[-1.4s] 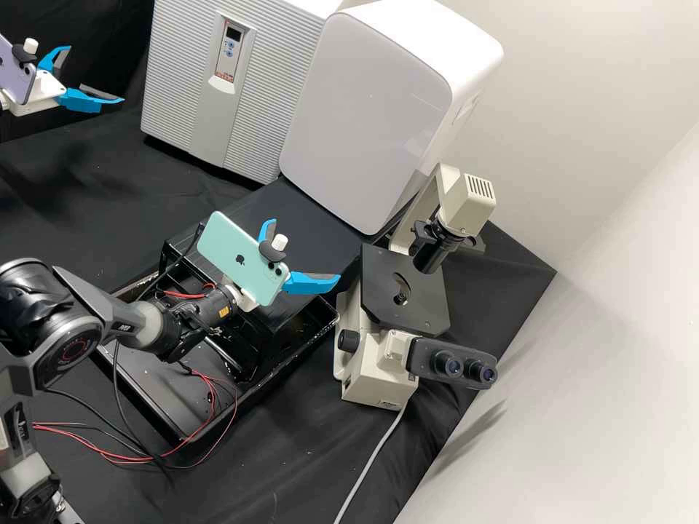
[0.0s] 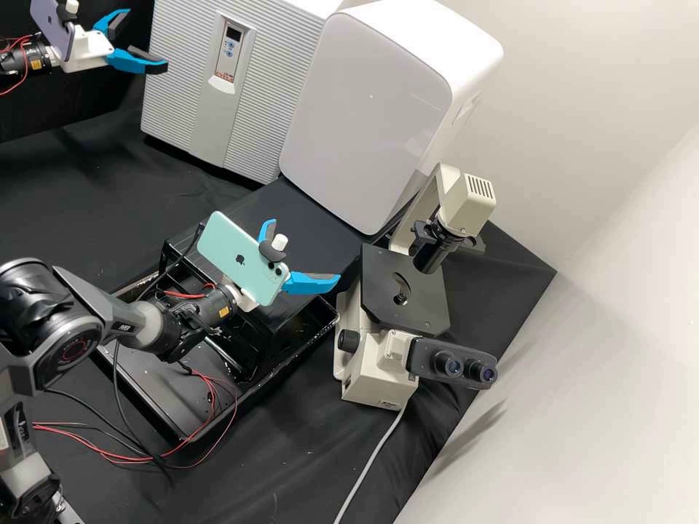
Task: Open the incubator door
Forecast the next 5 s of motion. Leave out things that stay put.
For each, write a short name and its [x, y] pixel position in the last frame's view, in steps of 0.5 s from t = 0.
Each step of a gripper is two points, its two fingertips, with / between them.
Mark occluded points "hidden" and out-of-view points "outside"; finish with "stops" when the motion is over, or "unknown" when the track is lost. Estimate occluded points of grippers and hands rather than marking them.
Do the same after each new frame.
ribbed gray incubator door: [227, 79] [227, 79] [227, 79] [227, 79] [227, 79] [227, 79] [227, 79] [226, 79] [225, 85] [225, 91] [224, 98]
left gripper: [167, 65]/[130, 10] [188, 63]/[154, 13] [199, 69]/[163, 22] [194, 72]/[161, 28] [193, 75]/[160, 31] [192, 78]/[160, 34] [190, 74]/[159, 35] [184, 70]/[157, 38] [172, 75]/[152, 49] [159, 84]/[146, 63] [147, 92]/[141, 77]

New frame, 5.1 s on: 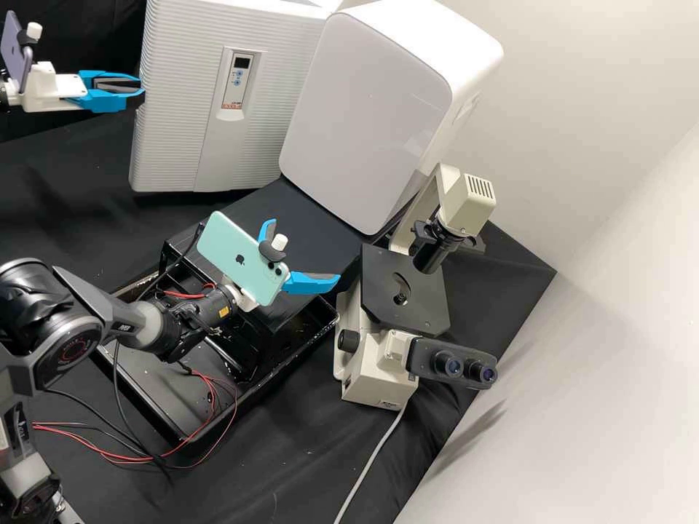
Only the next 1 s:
ribbed gray incubator door: [224, 99] [232, 111] [241, 120]
left gripper: [144, 94]/[140, 80] [99, 39]/[91, 25] [102, 54]/[80, 30]

